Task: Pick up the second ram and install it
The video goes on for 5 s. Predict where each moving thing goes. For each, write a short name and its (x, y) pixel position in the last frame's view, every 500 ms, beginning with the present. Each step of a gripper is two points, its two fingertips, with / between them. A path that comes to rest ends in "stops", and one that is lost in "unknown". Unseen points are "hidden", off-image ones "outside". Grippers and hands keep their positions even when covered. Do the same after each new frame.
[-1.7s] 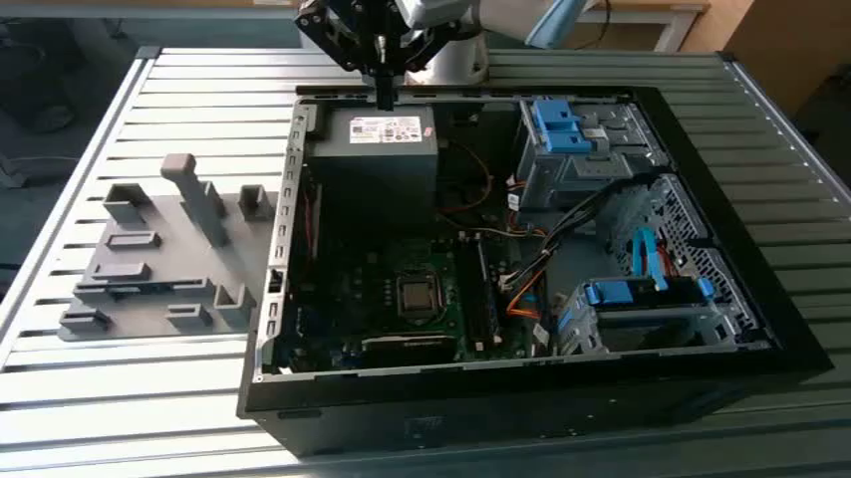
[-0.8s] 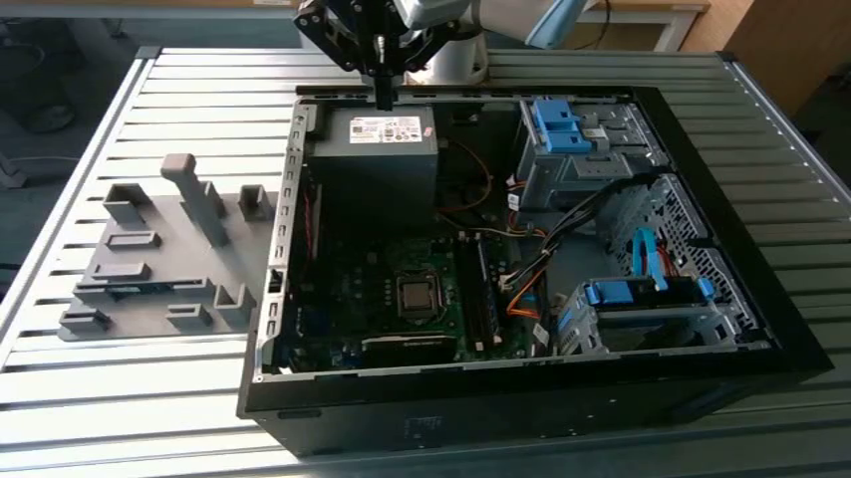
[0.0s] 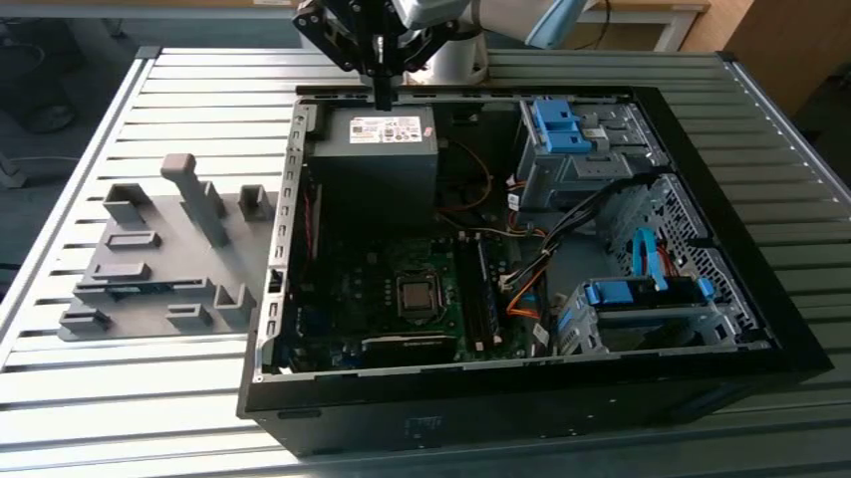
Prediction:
gripper: (385, 108)/(384, 108) (384, 108)/(383, 108) (382, 108)/(382, 108) (380, 108)/(380, 108) (377, 109)/(377, 109) (375, 109)/(374, 109) (373, 109)/(372, 109) stops

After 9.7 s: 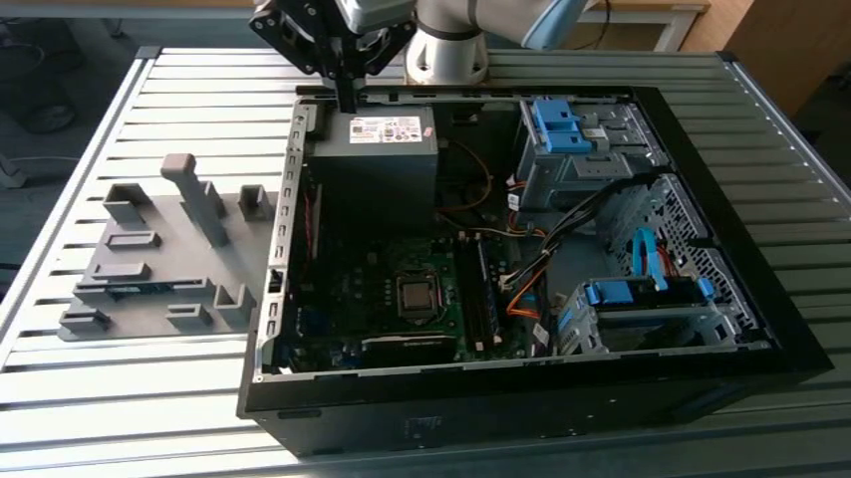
gripper: (351, 111)/(350, 111) (349, 111)/(349, 111) (348, 111)/(347, 111) (346, 112)/(345, 112) (344, 112)/(343, 112) (342, 112)/(342, 112) (340, 113)/(340, 113) (339, 113)/(338, 113) stops

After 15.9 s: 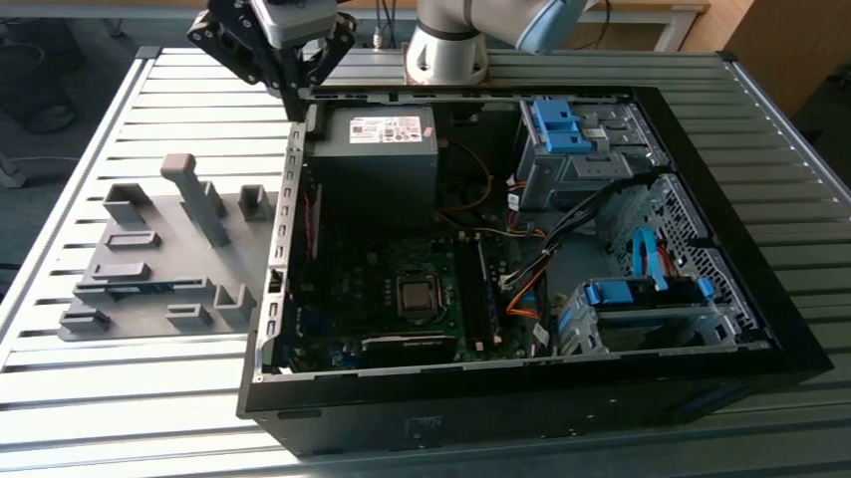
gripper: (302, 119)/(301, 119) (298, 120)/(297, 120) (295, 120)/(294, 120) (292, 120)/(291, 120) (289, 121)/(289, 121) (286, 121)/(286, 121) (284, 122)/(283, 122) (281, 122)/(281, 122) (279, 122)/(278, 122) stops

